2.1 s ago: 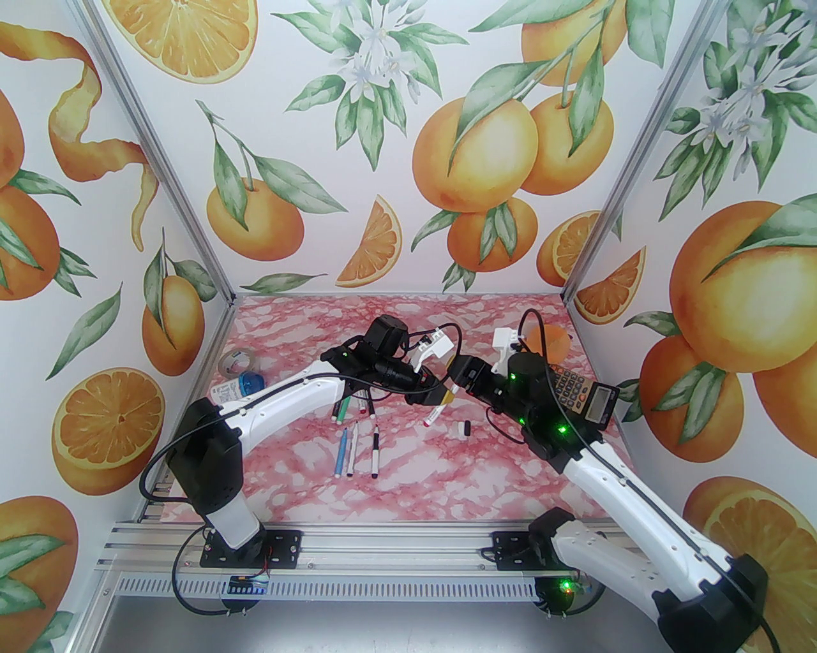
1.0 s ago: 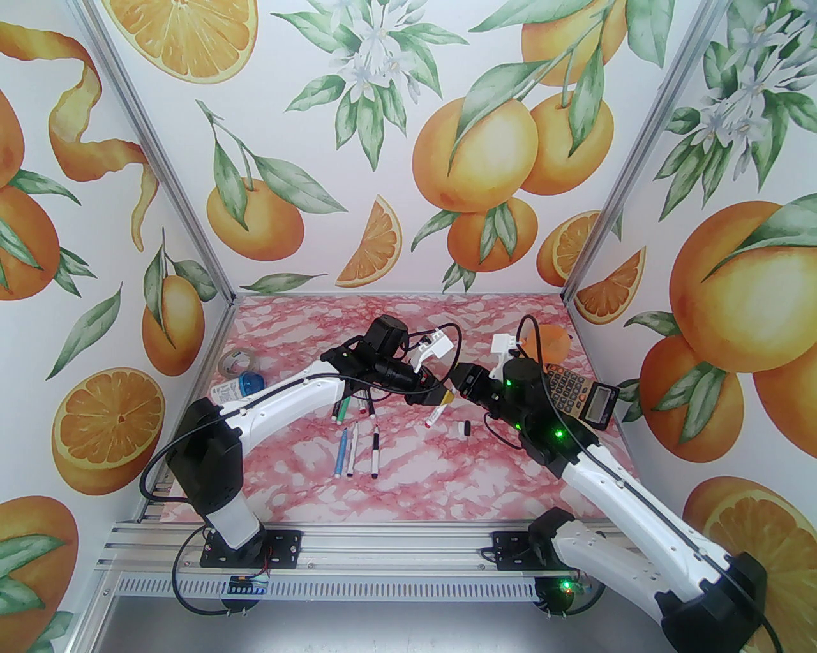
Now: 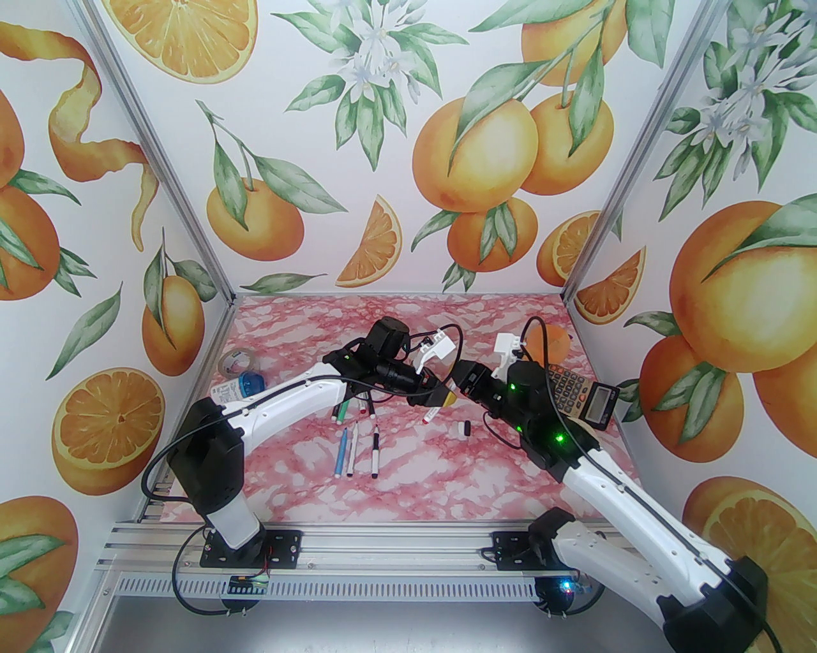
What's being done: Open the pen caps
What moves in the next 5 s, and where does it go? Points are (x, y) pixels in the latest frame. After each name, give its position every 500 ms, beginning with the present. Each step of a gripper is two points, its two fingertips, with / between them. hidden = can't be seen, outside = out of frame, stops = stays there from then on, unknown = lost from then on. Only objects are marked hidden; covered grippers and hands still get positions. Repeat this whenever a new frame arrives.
white marker with red ends: (442, 404) (443, 405) (446, 402) (443, 406) (431, 398) (415, 375) stops
red pen cap: (457, 389) (461, 390) (463, 389) hidden hidden hidden hidden hidden hidden (475, 431) (477, 431)
left gripper: (452, 400)/(447, 394) (454, 402)/(449, 396) (456, 401)/(450, 394) (454, 408)/(446, 400) (440, 399)/(433, 391) (421, 374)/(415, 367) stops
right gripper: (454, 384)/(461, 390) (459, 385)/(464, 391) (464, 378)/(469, 384) (475, 357)/(479, 363) (480, 373)/(484, 378) (481, 409)/(486, 413) (473, 422)/(481, 423) (470, 429)/(478, 430) (470, 430)/(478, 431) (468, 430)/(481, 431) (469, 413)/(480, 416)

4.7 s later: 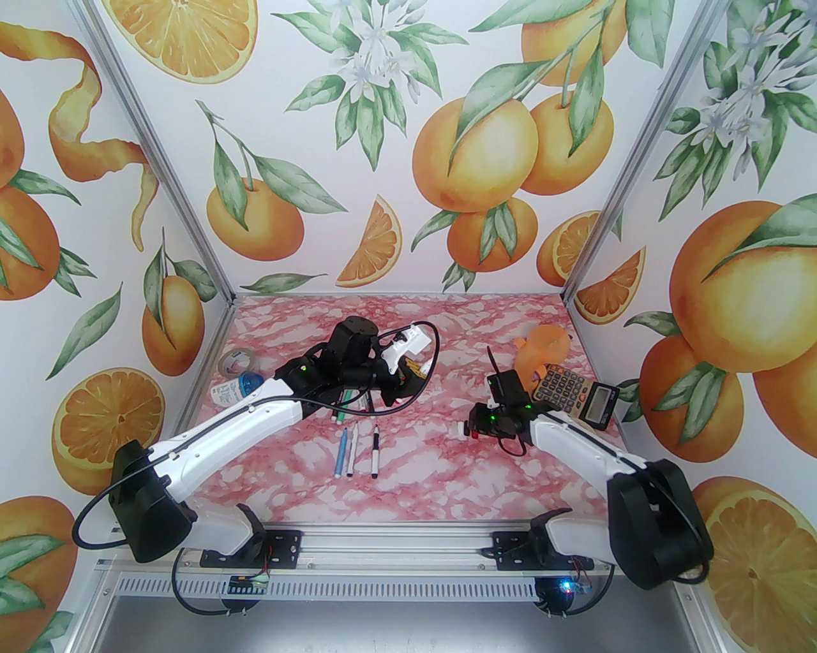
white marker with red ends: (416, 377) (414, 374) (392, 406) (388, 431) (388, 446) (384, 451) (378, 451) stops
white marker with black band: (375, 453) (375, 453) (375, 453) (375, 453) (375, 453) (372, 453) (365, 453) (358, 453) stops
left gripper: (424, 376)/(417, 370) (421, 374)/(415, 367) (398, 402)/(390, 399) (392, 425)/(384, 424) (392, 440)/(385, 440) (388, 446)/(380, 446) (385, 448)/(374, 448) (384, 447)/(369, 447) (379, 438)/(363, 438) (365, 420)/(350, 419) (352, 403)/(337, 401)
right gripper: (470, 425)/(483, 426) (468, 404)/(479, 409) (472, 423)/(482, 428) (476, 433)/(486, 438) stops

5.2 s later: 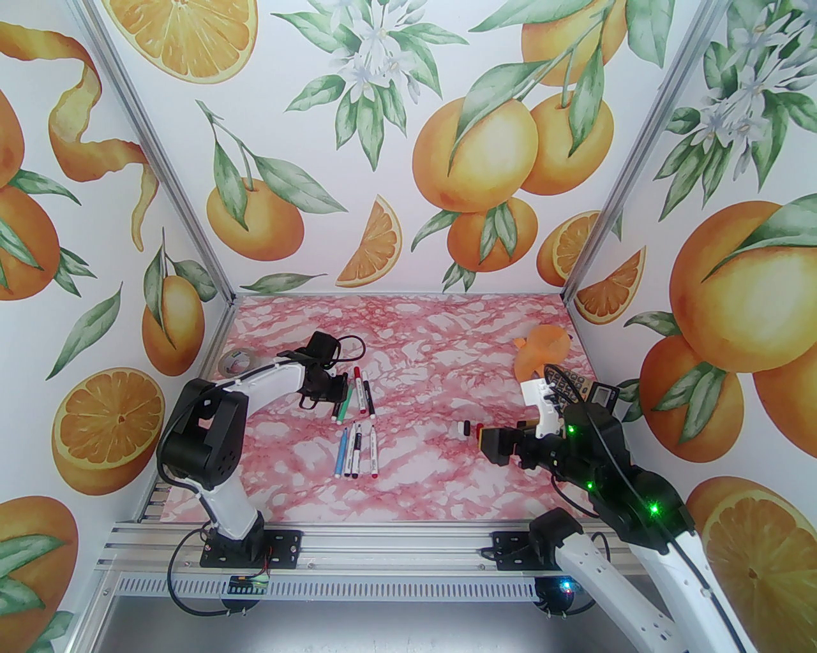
black marker: (340, 395) (334, 394) (343, 377) (399, 370) (438, 390) (444, 400) (446, 403) stops
black pen cap: (345, 379) (339, 377) (348, 357) (409, 349) (454, 369) (460, 381) (461, 384) (463, 386) stops
left gripper: (346, 395)/(332, 393) (340, 393)/(330, 390) (348, 374)/(340, 371) (404, 369)/(398, 363) (441, 393)/(436, 386) (451, 400)/(445, 394) (453, 403)/(447, 397) (455, 405)/(449, 399) stops
right gripper: (477, 436)/(488, 441) (477, 436)/(488, 441) (476, 429)/(486, 435) (465, 392)/(475, 401) (455, 371)/(465, 381) (456, 375)/(466, 385) (457, 377)/(467, 387) (458, 380)/(468, 389) (459, 382)/(468, 390) stops

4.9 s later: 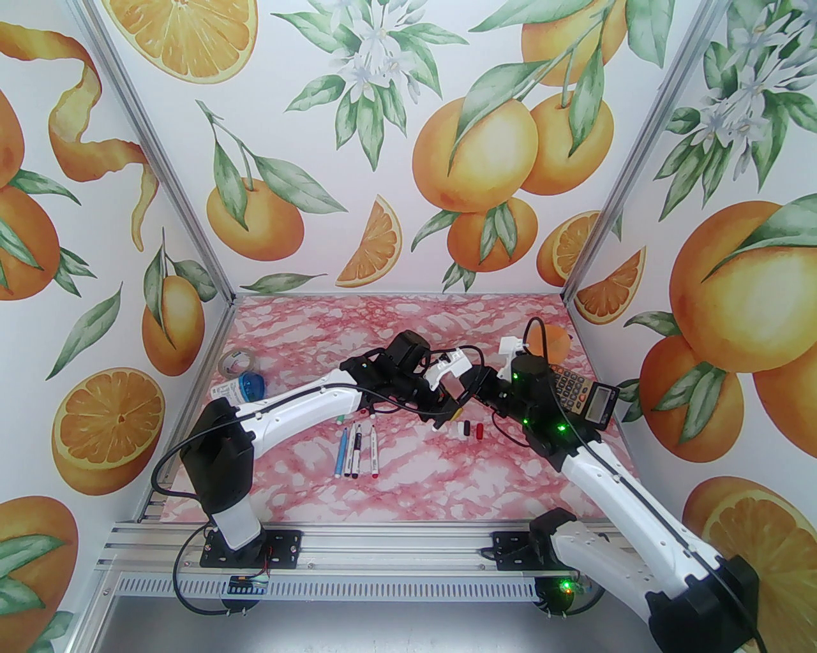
black marker: (451, 408) (452, 401) (453, 394) (452, 392) (445, 403) (433, 397) (414, 372) stops
left gripper: (460, 411)/(452, 403) (460, 403)/(453, 395) (461, 396)/(453, 388) (460, 394)/(452, 386) (453, 405)/(446, 397) (440, 398)/(433, 391) (420, 371)/(414, 365) stops
right gripper: (463, 385)/(470, 392) (465, 377)/(471, 383) (466, 369)/(473, 375) (471, 362)/(477, 368) (485, 352)/(490, 359) (483, 372)/(489, 378) (464, 430)/(470, 433) (454, 454)/(461, 458) (450, 464)/(457, 467) stops

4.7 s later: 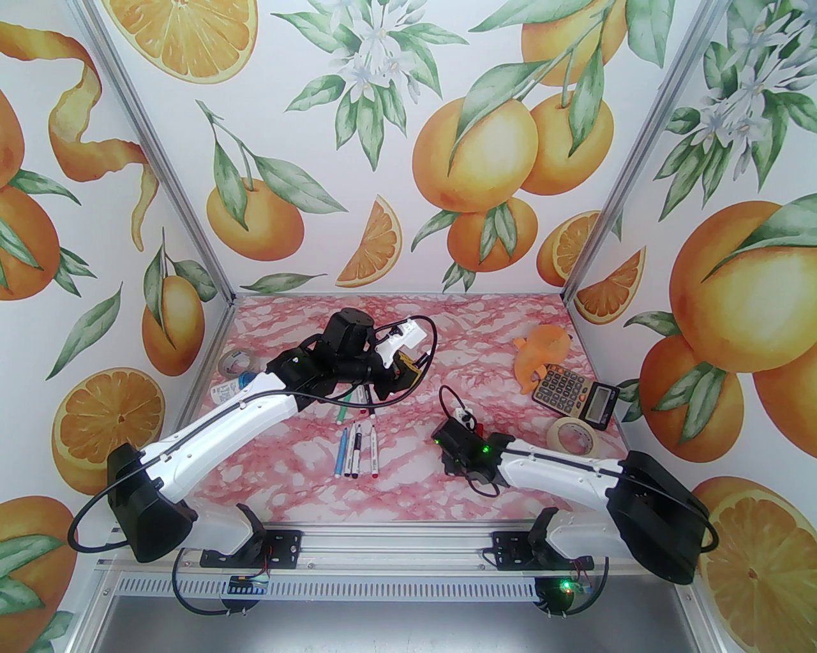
black marker: (411, 370) (413, 371) (415, 372) (415, 372) (410, 375) (406, 419) (398, 440) (392, 446) (385, 449) (381, 450) (376, 450)
left gripper: (417, 370)/(411, 363) (419, 372)/(413, 365) (421, 374)/(415, 367) (421, 374)/(415, 367) (415, 375)/(407, 370) (410, 414)/(402, 413) (402, 436)/(395, 436) (396, 442)/(388, 442) (390, 447)/(382, 445) (387, 448)/(378, 446) (386, 442)/(371, 440)
right gripper: (449, 464)/(457, 468) (448, 464)/(459, 468) (447, 463)/(461, 468) (446, 448)/(458, 453) (459, 434)/(470, 441) (480, 448)/(489, 455) stops

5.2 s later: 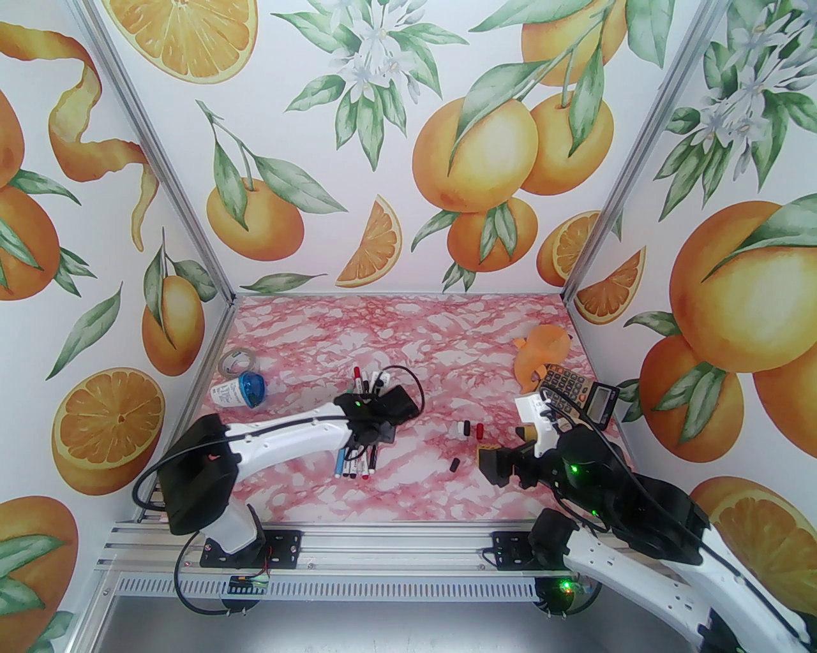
green pen: (346, 402) (346, 402) (346, 402) (354, 392) (362, 383) (377, 378) (417, 392) (444, 403) (449, 413) (452, 434) (453, 444)
left gripper: (386, 430)/(369, 427) (355, 402)/(341, 398) (354, 400)/(340, 397) (361, 390)/(350, 386) (369, 380)/(361, 375) (383, 374)/(377, 369) (422, 391)/(416, 385) (448, 403)/(443, 397) (452, 408)/(447, 402) (450, 410)/(446, 401) (426, 418)/(421, 406)
right gripper: (477, 450)/(486, 458) (477, 450)/(486, 458) (477, 450)/(486, 458) (469, 440)/(478, 448) (460, 430)/(470, 439) (454, 418)/(464, 427) (457, 398)/(467, 407) (455, 388)/(466, 397) (449, 391)/(461, 401) (449, 393)/(461, 403) (449, 411)/(459, 421)

